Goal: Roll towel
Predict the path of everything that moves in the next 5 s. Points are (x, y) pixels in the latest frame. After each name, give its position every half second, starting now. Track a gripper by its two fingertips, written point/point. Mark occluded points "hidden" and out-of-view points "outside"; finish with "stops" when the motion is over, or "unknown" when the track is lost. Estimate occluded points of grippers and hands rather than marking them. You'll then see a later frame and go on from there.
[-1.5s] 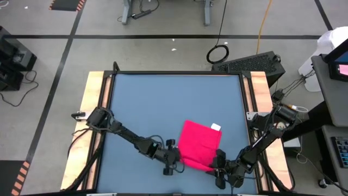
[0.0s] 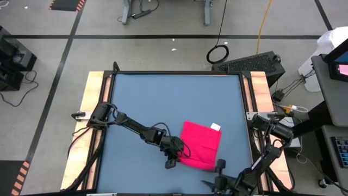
robot's left gripper: (179, 161)/(179, 162) (179, 161)/(178, 162) (179, 161)/(178, 162) (179, 161)/(179, 162) (180, 157)/(180, 158) (183, 154)/(181, 163) (184, 154)/(181, 164) (183, 157)/(183, 158) (179, 156)/(179, 156) (176, 160)/(176, 160) (178, 161)/(178, 162)
robot's right gripper: (201, 180)/(202, 171) (202, 174)/(205, 165) (202, 172)/(205, 163) (202, 170)/(205, 161) (202, 169)/(206, 160) (203, 168)/(204, 164) (202, 169)/(204, 166) (201, 173)/(202, 169) (207, 173)/(209, 167) (206, 150)/(206, 150) (212, 153)/(213, 151)

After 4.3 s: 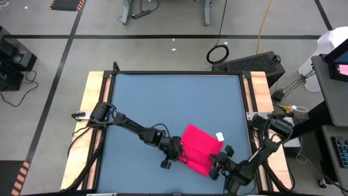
pink towel with white tag: (199, 150) (194, 146) (194, 146) (194, 146) (194, 145) (194, 144) (194, 144) (195, 145) stops
robot's left gripper: (178, 160)/(177, 161) (177, 161)/(177, 161) (178, 160)/(178, 161) (178, 160)/(178, 161) (178, 159)/(179, 160) (179, 152)/(178, 160) (180, 156)/(178, 166) (180, 153)/(180, 159) (181, 156)/(181, 158) (182, 152)/(182, 152) (186, 150)/(186, 152)
robot's right gripper: (208, 157)/(210, 155) (208, 144)/(209, 143) (206, 172)/(207, 166) (200, 168)/(202, 159) (199, 165)/(201, 158) (200, 163)/(202, 159) (200, 164)/(201, 161) (200, 164)/(201, 162) (204, 176)/(205, 167) (199, 167)/(200, 159) (201, 162)/(203, 157)

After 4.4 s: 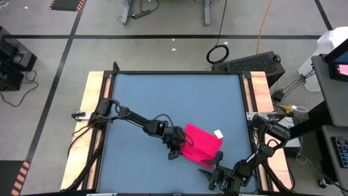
pink towel with white tag: (200, 146) (198, 146) (196, 145) (193, 146) (192, 148) (193, 149) (194, 149) (195, 147) stops
robot's left gripper: (182, 153)/(182, 153) (184, 150)/(184, 151) (181, 148)/(180, 157) (169, 154)/(169, 164) (174, 153)/(172, 163) (177, 159)/(177, 159) (177, 157)/(177, 158) (177, 156)/(177, 157) (179, 155)/(179, 156) (180, 149)/(179, 159) (178, 155)/(175, 167)
robot's right gripper: (199, 169)/(201, 161) (201, 162)/(202, 157) (201, 162)/(203, 157) (192, 165)/(192, 162) (194, 167)/(194, 165) (196, 169)/(196, 165) (199, 178)/(199, 170) (197, 169)/(199, 162) (198, 165)/(199, 160) (200, 164)/(201, 161) (200, 163)/(201, 161)

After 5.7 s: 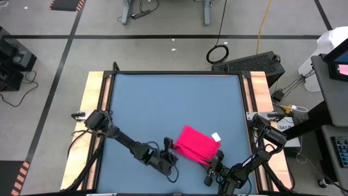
pink towel with white tag: (197, 145) (197, 145) (193, 146) (189, 147) (191, 149) (193, 147) (194, 145) (193, 144) (193, 144) (194, 144) (193, 150)
robot's left gripper: (180, 148)/(178, 159) (179, 147)/(177, 158) (181, 146)/(179, 155) (172, 156)/(172, 157) (174, 159)/(174, 160) (175, 157)/(175, 158) (179, 150)/(179, 154) (179, 148)/(178, 160) (176, 146)/(175, 157) (177, 146)/(176, 152) (176, 154)/(176, 155)
robot's right gripper: (200, 163)/(201, 161) (200, 163)/(201, 161) (200, 163)/(201, 161) (201, 163)/(202, 159) (204, 173)/(204, 164) (201, 164)/(202, 156) (202, 161)/(204, 154) (202, 159)/(204, 155) (202, 158)/(204, 156) (202, 158)/(204, 156) (205, 164)/(205, 161)

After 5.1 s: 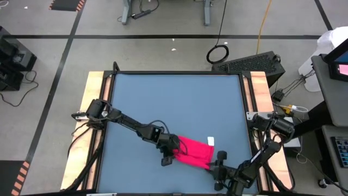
robot's left gripper: (174, 157)/(174, 158) (174, 155)/(174, 155) (175, 152)/(175, 152) (176, 152)/(176, 152) (177, 148)/(177, 152) (179, 148)/(177, 159) (179, 148)/(179, 152) (171, 162)/(171, 163) (175, 160)/(175, 161) stops
robot's right gripper: (205, 168)/(206, 163) (204, 172)/(205, 162) (202, 169)/(204, 160) (199, 169)/(201, 162) (201, 165)/(203, 161) (202, 165)/(203, 162) (202, 165)/(203, 162) (201, 169)/(201, 165) (204, 179)/(204, 171) (201, 171)/(203, 165) (203, 166)/(205, 159)

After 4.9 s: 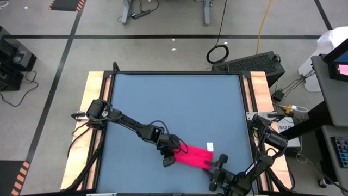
robot's left gripper: (175, 160)/(175, 160) (177, 155)/(177, 157) (174, 151)/(173, 162) (171, 152)/(171, 165) (174, 151)/(174, 161) (177, 152)/(176, 158) (177, 157)/(177, 158) (177, 155)/(177, 156) (178, 155)/(178, 156) (177, 157)/(177, 158) (179, 150)/(180, 154)
robot's right gripper: (202, 167)/(205, 161) (203, 166)/(206, 159) (203, 164)/(205, 160) (203, 164)/(205, 160) (203, 165)/(205, 160) (203, 165)/(205, 160) (207, 175)/(208, 166) (200, 169)/(202, 161) (201, 164)/(202, 160) (201, 165)/(204, 156) (203, 161)/(205, 158)

